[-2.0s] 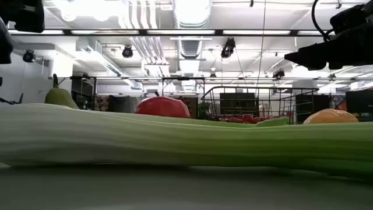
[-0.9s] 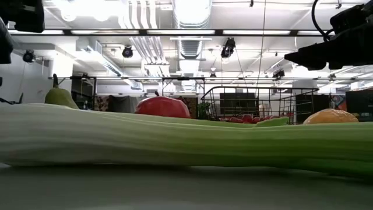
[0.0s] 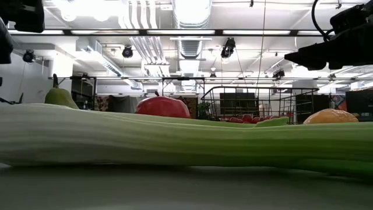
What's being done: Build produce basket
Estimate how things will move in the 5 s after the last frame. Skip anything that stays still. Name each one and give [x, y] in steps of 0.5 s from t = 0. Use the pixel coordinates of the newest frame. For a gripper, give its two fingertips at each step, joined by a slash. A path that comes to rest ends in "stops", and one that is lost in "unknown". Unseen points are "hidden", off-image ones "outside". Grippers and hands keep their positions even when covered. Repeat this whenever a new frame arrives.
robot's right gripper: [299, 65]/[286, 68] [299, 65]/[286, 68] [299, 65]/[286, 68] [299, 65]/[286, 68] [299, 65]/[286, 68] [299, 65]/[286, 68] [296, 47]/[286, 68] [296, 47]/[286, 67] [287, 53]/[284, 69] [282, 53]/[285, 67] [280, 20]/[279, 36]

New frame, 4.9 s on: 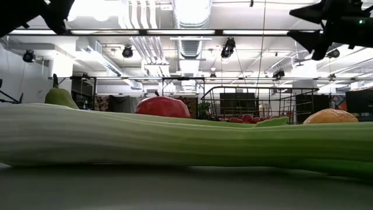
robot's left gripper: outside [107, 1]/outside [126, 12]/outside [120, 14]/[121, 6] [111, 10]/[111, 1] [108, 9]/outside [109, 9]/[109, 1] [109, 9]/[109, 0] [109, 9]/outside [108, 8]/outside [107, 7]/outside
robot's right gripper: [282, 23]/[282, 39] [258, 0]/[259, 13] [219, 3]/[223, 11] [182, 38]/[186, 41] [154, 72]/[158, 74] [144, 107]/[146, 107] [147, 130]/[147, 129] [146, 130]/[146, 130] [144, 113]/[144, 113] [158, 73]/[160, 74] [203, 43]/[204, 43]

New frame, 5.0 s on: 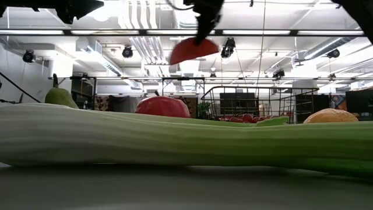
watermelon slice: [193, 50] [227, 75] [238, 100] [235, 114] [235, 118] stops
robot's left gripper: [107, 7]/outside [107, 7]/outside [109, 9]/outside [111, 12]/[111, 2] [113, 14]/outside [133, 38]/[141, 24] [146, 66]/[160, 58] [143, 104]/[158, 102] [136, 131]/[151, 133] [135, 135]/[140, 136] [148, 83]/[152, 82]
robot's right gripper: [203, 43]/[204, 43] [238, 61]/[240, 59] [238, 97]/[239, 96] [235, 110]/[237, 108] [238, 112]/[241, 109] [231, 72]/[233, 73] [247, 48]/[245, 51] [255, 48]/[253, 50] [259, 57]/[256, 59] [260, 60]/[258, 62] [252, 46]/[251, 51]

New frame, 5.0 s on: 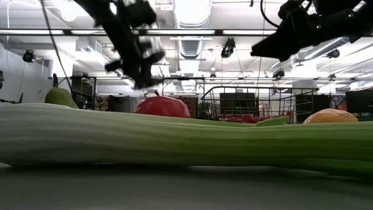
brown sweet potato: [147, 83] [178, 8] [180, 8] [183, 9] [186, 9] [187, 9] [195, 19] [233, 69] [260, 100] [258, 114] hidden
robot's left gripper: [148, 83]/[152, 82] [184, 11]/[186, 8] [196, 4]/[197, 0] [194, 7]/[196, 3] [195, 10]/[197, 6] [194, 13]/[197, 6] [188, 19]/[194, 9] [184, 21]/[190, 11] stops
robot's right gripper: [252, 46]/[251, 51] [256, 7]/[253, 15] outside/[229, 3] outside/[209, 8] outside/[194, 1] outside [199, 7]/[199, 10] [230, 66]/[231, 66] [252, 96]/[253, 95] [255, 115]/[256, 114] [250, 106]/[253, 103]

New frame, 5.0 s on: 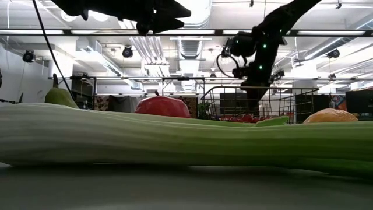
bunch of red grapes: [252, 124] [252, 124] [252, 124] [252, 124] [252, 124] [252, 124] [250, 124] [246, 118] [238, 75] [241, 61] [262, 90]
robot's right gripper: [250, 106]/[253, 103] [244, 69]/[248, 71] [239, 36]/[240, 47] [265, 53]/[271, 67] [274, 108]/[283, 112] [259, 125]/[272, 126] [262, 130]/[268, 130] [260, 118]/[262, 118] [236, 49]/[237, 52] [247, 60]/[249, 60] [268, 93]/[270, 92]

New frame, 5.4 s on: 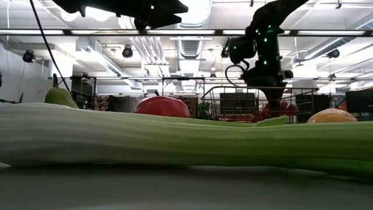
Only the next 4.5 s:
robot's left gripper: [181, 18]/[187, 9] [181, 19]/[187, 10] [180, 23]/[186, 14] [178, 34]/[184, 24] [178, 34]/[184, 24] [177, 37]/[183, 27] [177, 38]/[183, 27] [178, 36]/[183, 25] stops
robot's right gripper: [274, 108]/[275, 107] [273, 111]/[277, 109] [263, 99]/[267, 97] [251, 69]/[255, 70] [236, 39]/[237, 42] [227, 39]/[227, 42] [221, 44]/[215, 54] [184, 79]/[182, 84] [165, 91]/[166, 96] [156, 106]/[161, 105]

